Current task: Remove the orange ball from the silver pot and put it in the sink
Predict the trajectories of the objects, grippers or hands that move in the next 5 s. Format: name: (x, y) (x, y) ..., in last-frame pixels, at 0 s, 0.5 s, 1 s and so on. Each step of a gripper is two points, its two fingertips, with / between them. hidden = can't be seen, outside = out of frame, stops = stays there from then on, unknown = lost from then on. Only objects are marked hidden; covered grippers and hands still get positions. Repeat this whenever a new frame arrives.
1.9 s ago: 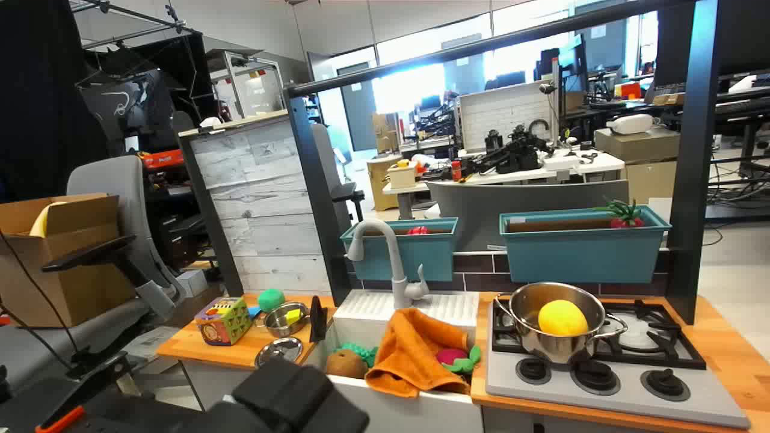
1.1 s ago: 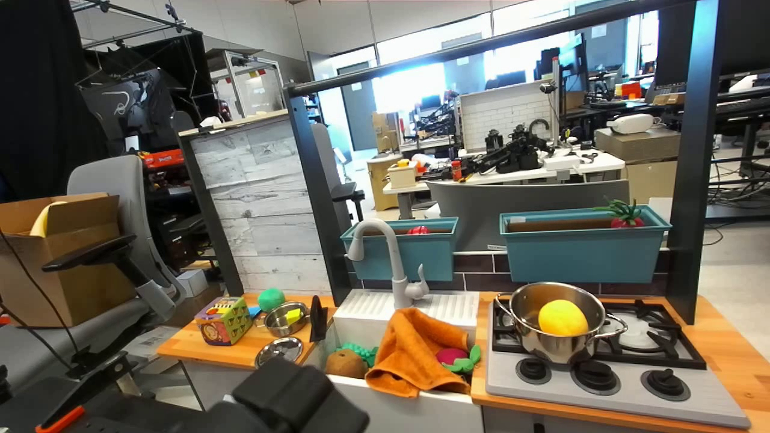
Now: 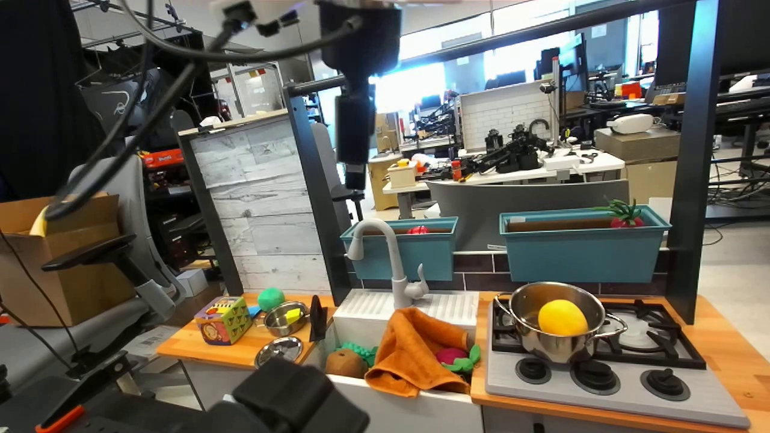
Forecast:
gripper: (356, 187)/(361, 152) (480, 236)/(489, 199) (565, 305)/(586, 268) (546, 307)/(575, 279) (520, 304)/(549, 282) (544, 314)/(576, 292) (547, 305)/(580, 282) (537, 318)/(570, 298) (545, 317)/(577, 296) (541, 273)/(571, 253) (509, 293)/(533, 277)

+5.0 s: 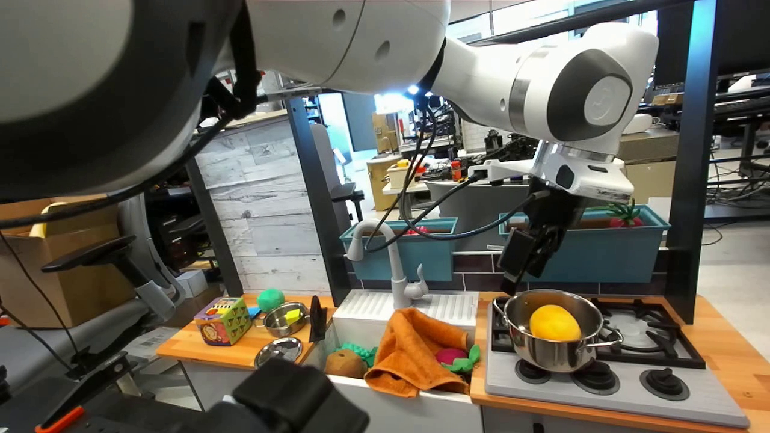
orange ball: (555, 326) (555, 326) (555, 326) (555, 326) (554, 328) (530, 305) (497, 272) (427, 260) (337, 274) (327, 299) (346, 326)
gripper: (509, 293)/(533, 277) (536, 300)/(558, 281) (537, 326)/(560, 306) (527, 324)/(550, 302) (536, 338)/(556, 318) (546, 328)/(554, 320) (505, 275)/(508, 269) (426, 262)/(428, 258) (328, 277)/(328, 272) (298, 283)/(297, 279) (324, 274)/(322, 269)

